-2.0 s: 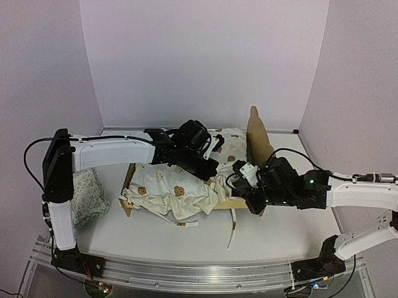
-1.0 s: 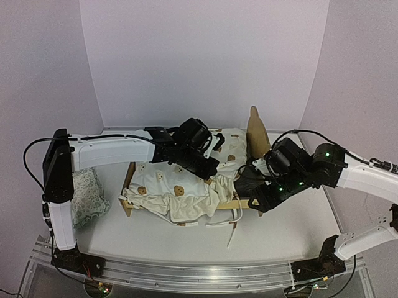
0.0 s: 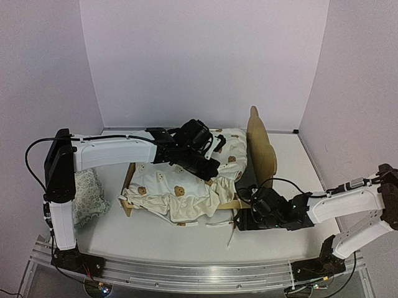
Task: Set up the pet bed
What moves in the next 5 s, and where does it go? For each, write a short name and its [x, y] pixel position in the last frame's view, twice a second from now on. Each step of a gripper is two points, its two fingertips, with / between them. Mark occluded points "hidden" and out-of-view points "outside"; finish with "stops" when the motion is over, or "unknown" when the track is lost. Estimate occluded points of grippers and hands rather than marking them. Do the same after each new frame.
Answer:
bear-print ruffled mattress: [185, 171] [185, 171] [186, 171] [187, 171] [189, 171] [191, 171] [190, 168] [186, 158] stops
wooden pet bed frame: [202, 167] [202, 167] [202, 167] [202, 167] [202, 167] [202, 167] [200, 164] [195, 158] stops
robot's left gripper: [215, 174]/[215, 174] [216, 176]/[216, 176] [215, 177]/[215, 177] [207, 176]/[220, 183] [193, 185]/[207, 193] [180, 207]/[191, 213] [178, 202]/[187, 207] [165, 182]/[174, 186] [196, 214]/[211, 225] [211, 226]/[225, 234] [217, 226]/[231, 234]
robot's right gripper: [234, 220]/[250, 220] [231, 217]/[239, 218] [233, 218]/[233, 218] [236, 228]/[236, 228] [243, 230]/[243, 230] [245, 235]/[254, 233] [249, 224]/[264, 220] [248, 210]/[264, 205] [250, 216]/[267, 210] [255, 218]/[271, 212] [256, 218]/[272, 212]

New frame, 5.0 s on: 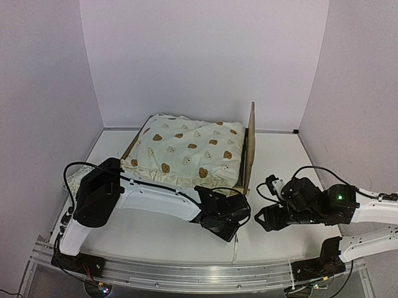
robot's left gripper: [217, 226]/[231, 234] [223, 229]/[224, 229] [196, 235]/[196, 235] [205, 249]/[205, 249] [204, 251]/[204, 251] [199, 246]/[199, 246] [198, 241]/[198, 241] [212, 246]/[212, 246] [203, 244]/[215, 249] [181, 239]/[193, 244] [185, 246]/[193, 250]
robot's right gripper: [256, 218]/[272, 212] [255, 220]/[272, 214] [241, 231]/[255, 225] [232, 235]/[246, 229] [229, 233]/[230, 232] [207, 223]/[207, 223] [213, 225]/[221, 224] [228, 218]/[236, 217] [227, 216]/[236, 214] [217, 212]/[229, 210] [220, 210]/[232, 208]

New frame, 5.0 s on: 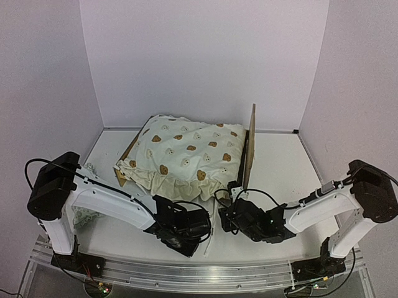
robot's left gripper: [183, 246]/[193, 250] [189, 245]/[189, 245] [186, 239]/[186, 239] [188, 240]/[188, 240] [188, 240]/[188, 240] [191, 236]/[191, 236] [197, 232]/[197, 232] [196, 232]/[196, 232] [197, 232]/[197, 232] [216, 218]/[216, 218] [219, 210]/[219, 210]
robot's right gripper: [219, 211]/[231, 208] [222, 211]/[234, 209] [218, 209]/[231, 207] [217, 204]/[227, 203] [222, 200]/[222, 200] [226, 205]/[226, 205] [218, 206]/[226, 203] [220, 202]/[227, 200] [222, 199]/[222, 199] [226, 204]/[226, 204] [227, 207]/[227, 206]

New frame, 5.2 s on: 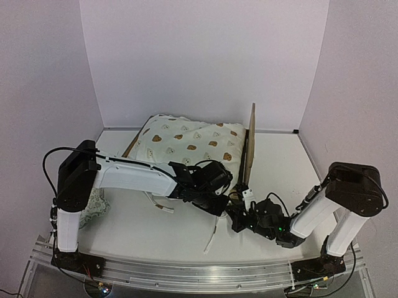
robot's left gripper: [221, 208]/[221, 208] [227, 205]/[227, 205] [230, 199]/[230, 199] [229, 202]/[229, 202] [229, 202]/[229, 202] [230, 202]/[230, 202] [231, 203]/[231, 203] [230, 200]/[230, 200] [233, 193]/[233, 193] [234, 190]/[234, 190] [228, 192]/[232, 193]
robot's right gripper: [226, 208]/[226, 208] [221, 213]/[225, 211] [235, 219]/[244, 211] [247, 211]/[251, 208] [239, 209]/[241, 207] [234, 208]/[237, 206] [229, 204]/[235, 201] [227, 202]/[233, 199] [227, 193]/[232, 190] [230, 189]/[233, 188] [234, 186]/[234, 186]

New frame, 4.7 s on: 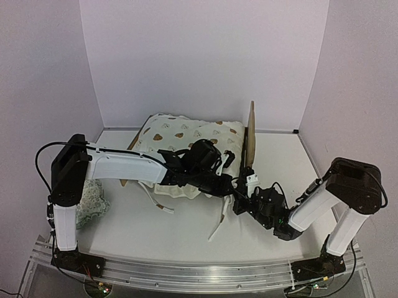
robot's left gripper: [233, 192]/[233, 192] [216, 192]/[228, 196] [211, 204]/[225, 211] [223, 217]/[233, 222] [222, 216]/[222, 216] [213, 210]/[213, 210] [205, 213]/[205, 213] [201, 213]/[201, 213] [177, 214]/[191, 219] [147, 191]/[168, 198] [116, 175]/[139, 178]
robot's right gripper: [232, 186]/[232, 186] [237, 185]/[237, 185] [240, 187]/[240, 187] [240, 188]/[240, 188] [246, 187]/[246, 187] [260, 178]/[260, 178] [276, 168]/[276, 168] [277, 167]/[277, 167] [263, 152]/[283, 148] [241, 187]/[259, 183] [264, 184]/[268, 183]

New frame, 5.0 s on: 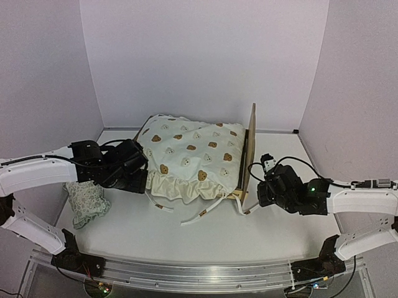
small green floral pillow: [86, 196] [86, 196] [86, 196] [87, 195] [99, 155] [159, 130] [208, 124] [225, 140] [230, 147] stops
robot's left gripper: [121, 178]/[144, 182] [79, 171]/[101, 168] [77, 183]/[96, 175] [89, 192]/[92, 191] [97, 151]/[97, 151] [154, 118]/[154, 118] [213, 122]/[213, 122] [228, 138]/[228, 138] [235, 143]/[241, 141] [216, 125]/[234, 120] [143, 112]/[167, 107]
robot's right gripper: [259, 186]/[265, 185] [271, 178]/[281, 176] [267, 181]/[286, 177] [271, 182]/[291, 178] [269, 184]/[288, 180] [264, 182]/[283, 177] [269, 182]/[287, 179] [269, 185]/[288, 181] [268, 184]/[288, 180] [262, 172]/[284, 168] [255, 157]/[278, 153]

